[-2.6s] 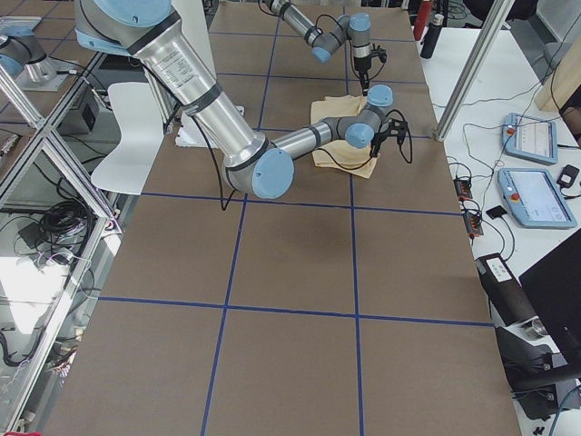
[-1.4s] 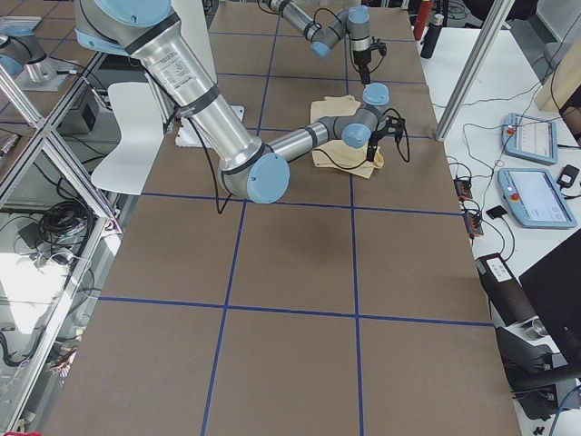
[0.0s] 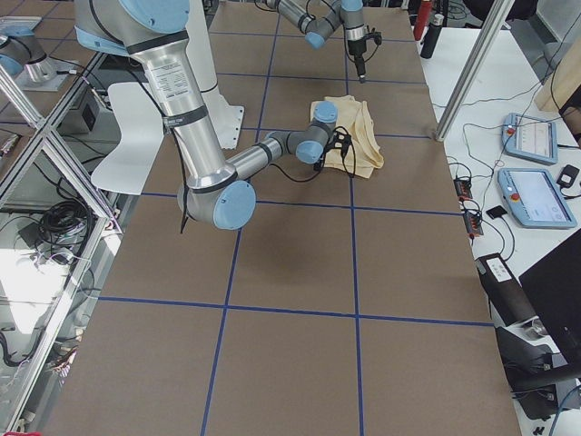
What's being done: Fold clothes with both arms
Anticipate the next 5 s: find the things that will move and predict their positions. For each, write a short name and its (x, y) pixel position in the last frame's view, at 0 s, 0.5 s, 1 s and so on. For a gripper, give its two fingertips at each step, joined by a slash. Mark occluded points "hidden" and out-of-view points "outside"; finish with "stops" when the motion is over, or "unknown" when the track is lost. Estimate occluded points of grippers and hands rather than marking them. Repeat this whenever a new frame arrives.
pale yellow shirt: (346, 135) (346, 135) (346, 135) (332, 141) (313, 150) (297, 155) (290, 157) stops
robot's left gripper: (360, 77)/(362, 83) (360, 77)/(362, 83) (360, 77)/(363, 83) (360, 76)/(363, 83) (360, 76)/(362, 82) (358, 75)/(361, 82) (341, 79)/(342, 84) (305, 97)/(308, 101) (286, 110)/(290, 114) (289, 113)/(293, 118) (297, 112)/(301, 117)
robot's right gripper: (323, 152)/(318, 170) (321, 156)/(318, 166) (322, 160)/(322, 160) (308, 167)/(308, 167) (271, 167)/(271, 167) (242, 160)/(242, 160) (261, 151)/(255, 162) (298, 129)/(289, 148) (311, 119)/(303, 139) stops

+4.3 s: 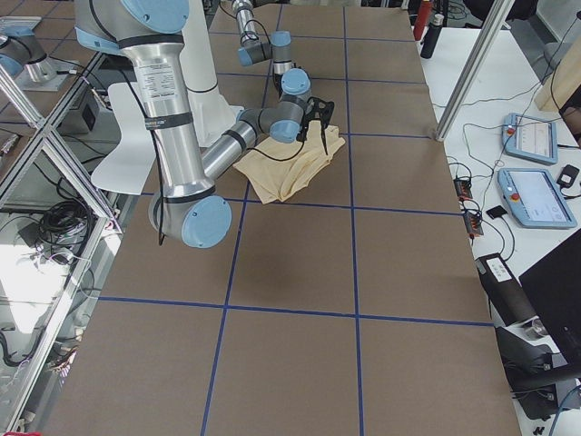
pale yellow shirt: (290, 157) (290, 157) (290, 157) (290, 157) (290, 157) (290, 157) (295, 154) (304, 149) (319, 142) (325, 140) (329, 139)
robot's left gripper: (285, 113)/(288, 118) (295, 111)/(299, 116) (298, 115)/(302, 120) (299, 117)/(302, 121) (299, 118)/(302, 123) (299, 119)/(302, 123) (301, 120)/(301, 120) (324, 111)/(325, 112) (348, 113)/(349, 113) (366, 116)/(366, 117) (373, 112)/(375, 114)
robot's right gripper: (312, 118)/(305, 139) (313, 119)/(305, 140) (313, 120)/(305, 141) (313, 120)/(305, 141) (313, 121)/(306, 141) (313, 121)/(305, 141) (313, 122)/(306, 142) (315, 122)/(307, 143) (317, 127)/(309, 148) stops

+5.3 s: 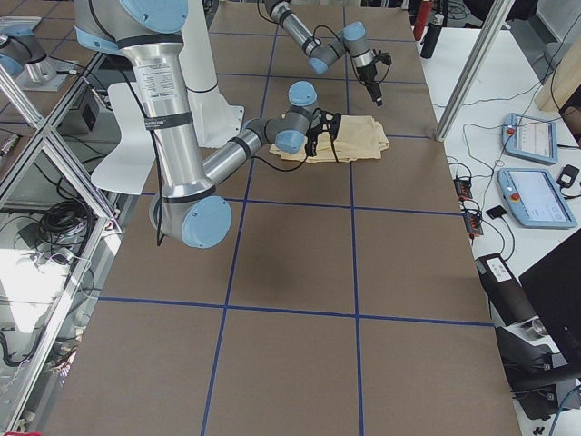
robot's left gripper: (375, 102)/(379, 106) (363, 87)/(367, 90) (357, 82)/(361, 85) stops
robot's right gripper: (320, 134)/(315, 154) (321, 138)/(323, 156) (326, 136)/(330, 151) (323, 138)/(328, 151) (324, 141)/(327, 148) (326, 140)/(328, 144) (327, 142)/(328, 145) (328, 144)/(328, 144) (330, 150)/(330, 150) (325, 161)/(325, 161) (323, 153)/(325, 160)

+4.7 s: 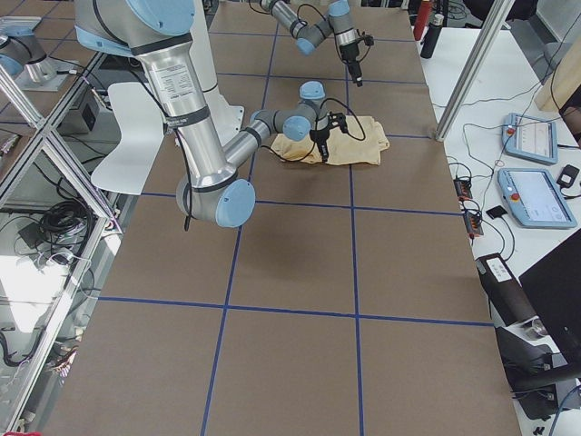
robot's left gripper: (356, 84)/(360, 87) (356, 84)/(360, 87) (356, 84)/(360, 87) (355, 85)/(359, 88) (355, 85)/(358, 89) (354, 87)/(358, 90) (354, 87)/(358, 90) (354, 87)/(358, 90) (330, 96)/(334, 98) (294, 105)/(301, 105) (279, 119)/(287, 121)
robot's right gripper: (324, 160)/(325, 161) (320, 147)/(324, 159) (302, 143)/(306, 158) (292, 149)/(295, 160) (290, 158)/(291, 162) (285, 170)/(285, 170) (275, 170)/(276, 174) (270, 167)/(271, 173) (282, 142)/(284, 156) (288, 126)/(288, 144) (291, 122)/(291, 140)

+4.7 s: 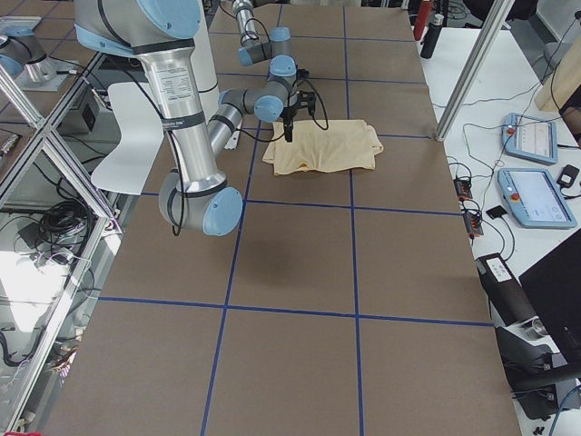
robot's left gripper: (283, 112)/(291, 114) (278, 120)/(286, 123) (277, 123)/(285, 126) (277, 125)/(285, 128) (279, 127)/(284, 129) (280, 128)/(281, 128) stops
robot's right gripper: (289, 123)/(290, 141) (291, 121)/(291, 140) (291, 120)/(291, 139) (292, 120)/(292, 139) (292, 120)/(292, 139) (292, 122)/(291, 140) (290, 126)/(283, 143) (288, 138)/(278, 153) (284, 146)/(274, 160) (283, 151)/(273, 164) (282, 154)/(272, 167)

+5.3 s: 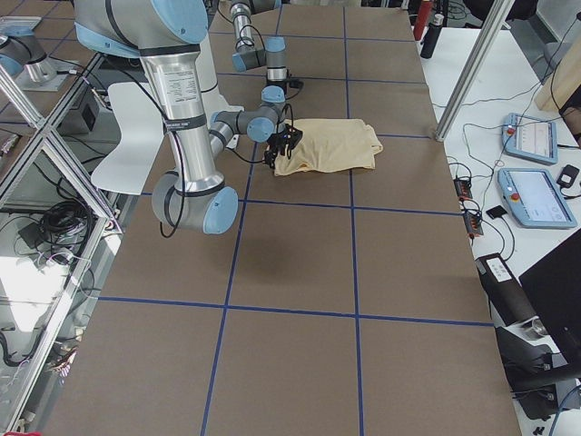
pale yellow shirt: (323, 145) (323, 146) (320, 146) (317, 145) (313, 144) (320, 143) (326, 142) (335, 141) (337, 141) stops
robot's left gripper: (280, 126)/(280, 126) (280, 126)/(280, 126) (281, 126)/(281, 126) (281, 123)/(281, 123) (272, 115)/(272, 115) (270, 112)/(270, 112) (301, 101)/(301, 101) (334, 105)/(334, 105) (344, 111)/(345, 111) (345, 110)/(349, 110) (348, 94)/(356, 97)
robot's right gripper: (282, 155)/(273, 168) (281, 158)/(274, 168) (278, 162)/(277, 162) (276, 155)/(275, 156) (269, 150)/(269, 151) (276, 141)/(275, 142) (308, 131)/(307, 132) (335, 134)/(335, 134) (354, 138)/(353, 139) (358, 136)/(358, 138) (361, 117)/(356, 132)

